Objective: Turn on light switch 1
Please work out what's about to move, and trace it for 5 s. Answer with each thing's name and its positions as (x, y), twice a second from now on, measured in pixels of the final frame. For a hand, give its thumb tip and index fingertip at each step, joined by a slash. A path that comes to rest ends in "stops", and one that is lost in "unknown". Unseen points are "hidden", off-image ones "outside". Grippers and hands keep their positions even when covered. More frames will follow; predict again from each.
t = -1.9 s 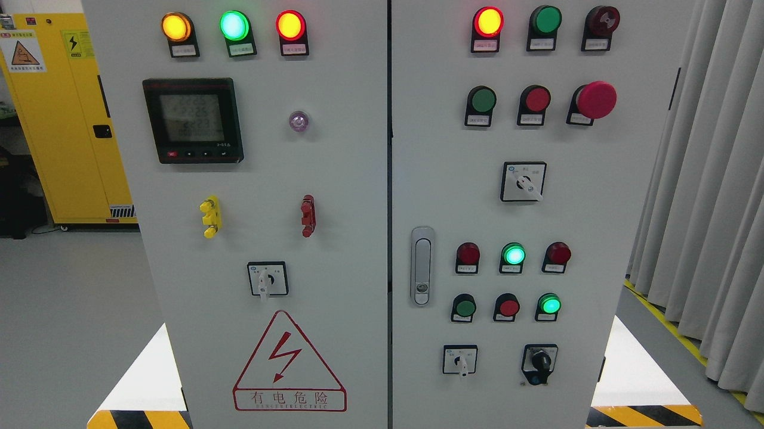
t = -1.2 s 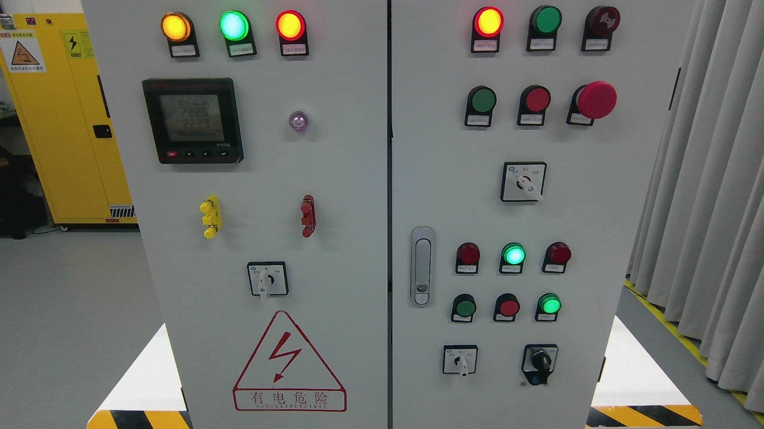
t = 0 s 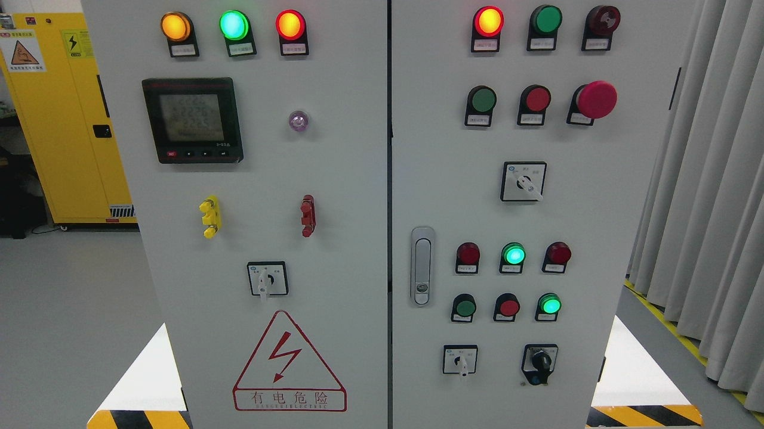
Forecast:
grey robot hand: outside outside outside (245, 404)/(234, 404) (248, 383)/(238, 384) (252, 357)/(242, 360) (254, 337)/(244, 342) (257, 317)/(246, 325) (259, 304)/(249, 313) (262, 296)/(251, 306) (265, 289)/(254, 300)

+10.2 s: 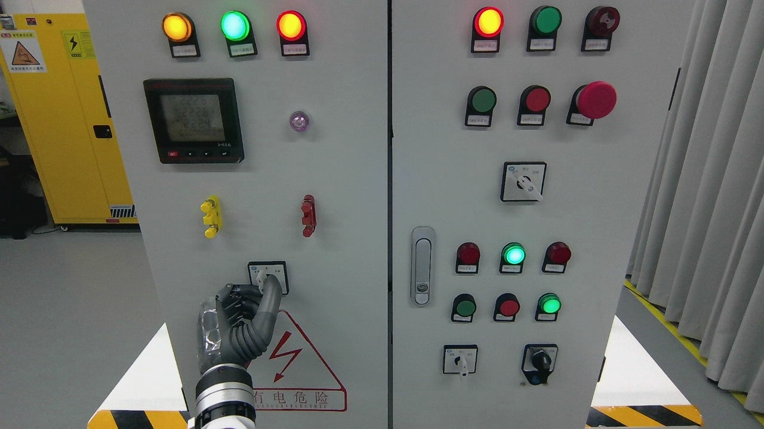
grey robot hand: (271, 276)/(260, 291) (271, 276)/(260, 291) (274, 279)/(258, 292) (272, 278)/(257, 291) (270, 276)/(259, 291) (265, 298)/(254, 312) (255, 337)/(245, 346) (245, 376)/(236, 380) (240, 425)/(228, 427) outside outside

